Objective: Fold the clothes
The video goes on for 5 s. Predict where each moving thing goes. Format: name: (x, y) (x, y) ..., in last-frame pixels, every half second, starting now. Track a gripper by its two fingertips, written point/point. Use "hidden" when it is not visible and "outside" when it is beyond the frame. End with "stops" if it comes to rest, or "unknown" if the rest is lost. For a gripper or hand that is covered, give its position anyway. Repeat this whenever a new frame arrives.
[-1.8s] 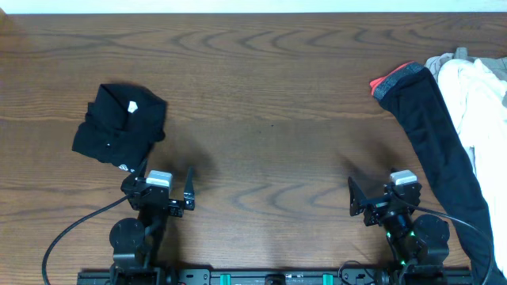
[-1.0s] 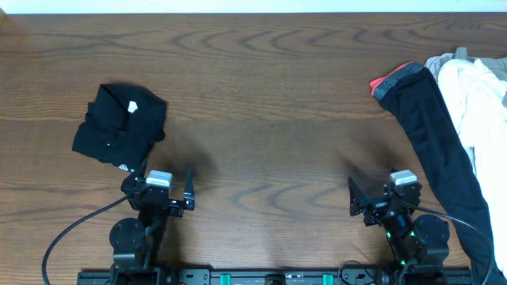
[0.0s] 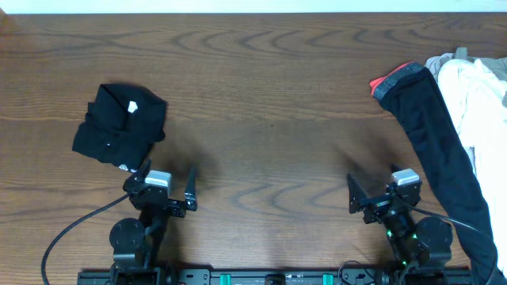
black leggings with red waistband: (442, 155) (442, 155) (442, 155) (442, 155) (442, 155) (437, 156) (398, 159) (321, 160) (307, 155) (301, 154) (301, 154)
robot's left gripper: (150, 162)/(191, 168) (160, 164)/(195, 164) (146, 140)/(186, 130) (141, 104)/(184, 97) (141, 103)/(184, 96) (141, 103)/(185, 96) (140, 103)/(183, 95) (120, 104)/(167, 94) (120, 108)/(167, 99) (169, 123)/(195, 119) (194, 132)/(211, 129)
robot's right gripper: (349, 175)/(388, 164) (341, 173)/(375, 156) (349, 113)/(384, 113) (344, 62)/(381, 65) (385, 68)/(411, 87) (379, 85)/(386, 89) (313, 76)/(313, 76) (218, 118)/(218, 118) (249, 98)/(268, 91) (334, 94)/(359, 98) (338, 97)/(365, 102)

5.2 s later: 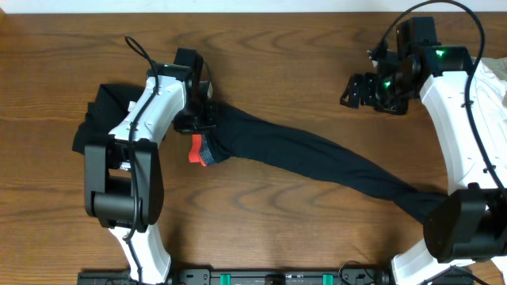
black leggings with red waistband: (301, 154) (284, 146) (261, 138) (270, 141) (271, 132) (312, 84) (316, 83) (309, 96) (317, 82) (328, 83) (332, 82)
robot's left gripper: (207, 131)/(208, 131) (185, 73)/(186, 73) (212, 73)/(213, 74) (228, 74)/(229, 75) (222, 54)/(226, 55) (183, 52)/(209, 59) (199, 58)/(239, 72) (217, 64)/(256, 83) (215, 75)/(257, 95) (233, 80)/(272, 102) (256, 77)/(283, 94)
robot's right gripper: (342, 101)/(373, 107) (352, 100)/(382, 103) (288, 85)/(306, 77) (251, 99)/(263, 77) (239, 79)/(239, 79) (306, 10)/(306, 10) (318, 26)/(318, 26) (321, 22)/(321, 22) outside outside outside

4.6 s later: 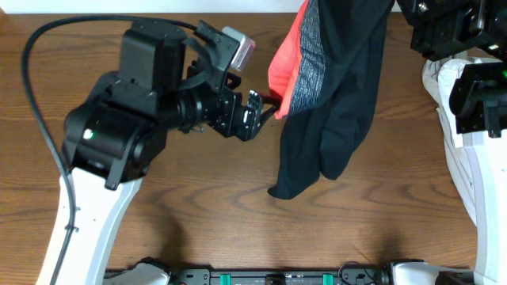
black leggings with red waistband: (330, 84) (333, 82) (334, 81) (327, 86) (302, 94) (280, 104) (246, 140) (242, 126) (238, 118) (237, 116) (236, 115)
robot's left gripper: (237, 80)/(275, 101) (261, 79)/(283, 94) (285, 94)/(288, 96) (234, 71)/(235, 71) (214, 58)/(215, 59) (213, 50)/(214, 50) (212, 46)/(214, 47) (206, 32)/(208, 33) (188, 14)/(190, 15) (179, 8)/(181, 9) (178, 8)/(180, 9)
robot's right gripper: outside outside outside outside (365, 32)/(366, 31) (382, 64)/(386, 64) (352, 82)/(369, 76) (299, 119)/(313, 100) (288, 141)/(297, 113) (273, 148)/(276, 118) (267, 130)/(267, 130)

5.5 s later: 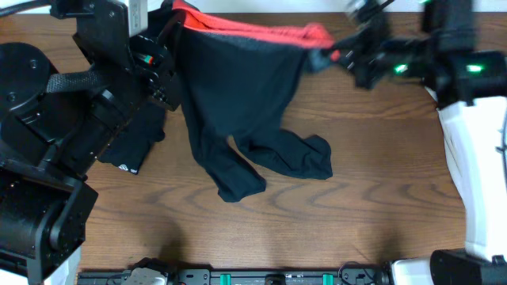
black leggings with red waistband: (243, 94) (258, 83) (258, 89) (253, 82) (251, 80) (237, 97) (210, 114) (234, 156) stops
robot's left gripper: (169, 9)/(170, 10) (166, 15)/(168, 16) (161, 18)/(163, 19) (155, 8)/(157, 8) (144, 21)/(146, 21) (153, 6)/(155, 6) outside outside (182, 98)/(200, 102) (208, 153)/(225, 158) (216, 187)/(232, 195)
robot's right gripper: (330, 41)/(330, 41) outside (374, 22)/(374, 22) (382, 9)/(382, 9) outside (340, 107)/(347, 97) (297, 123)/(306, 98) (253, 121)/(264, 102) (280, 94)/(305, 82) (362, 68)/(392, 74) (376, 67)/(406, 75)

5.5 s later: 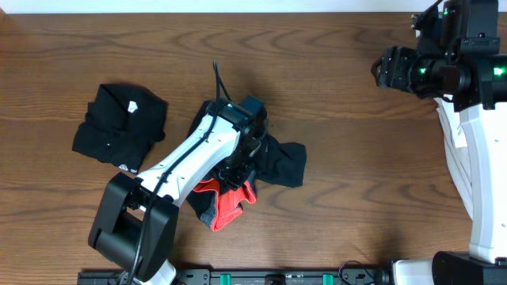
black leggings with red waistband: (235, 159) (235, 159) (235, 159) (235, 159) (235, 159) (235, 159) (235, 159) (235, 159) (233, 149) (230, 133) (227, 119)
robot's left gripper: (217, 177)/(231, 186) (216, 167)/(231, 176) (219, 169)/(235, 180) (213, 180)/(229, 192) (221, 173)/(237, 186) (214, 183)/(229, 196) (214, 180)/(229, 193) (223, 184)/(224, 186) (217, 121)/(217, 122) (185, 18)/(187, 19) outside
robot's right gripper: (373, 68)/(402, 75) (372, 68)/(401, 74) (372, 68)/(401, 74) (372, 69)/(401, 76) (372, 69)/(401, 75) (372, 70)/(401, 76) (372, 69)/(401, 75) (372, 69)/(401, 75) (369, 69)/(398, 75) (338, 78)/(362, 74) (293, 95)/(313, 82)

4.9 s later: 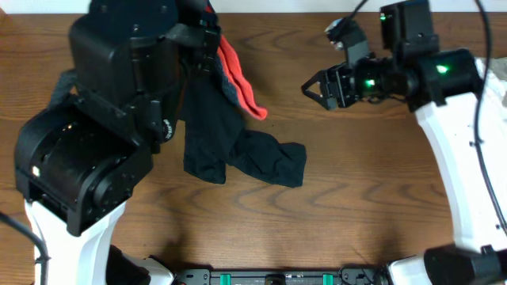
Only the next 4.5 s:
black leggings with red waistband: (227, 120) (227, 115) (226, 114) (237, 78) (274, 75) (309, 85) (315, 91) (306, 87) (308, 89) (303, 77)
robot's left gripper: outside outside outside outside outside (116, 11)/(118, 12) outside (163, 37)/(169, 38) (168, 3)/(169, 3) outside
robot's right gripper: (301, 90)/(322, 79) (258, 120)/(268, 97) (249, 99)/(252, 91) (326, 10)/(326, 10) outside outside outside outside (456, 3)/(456, 3) (457, 4)/(457, 4)

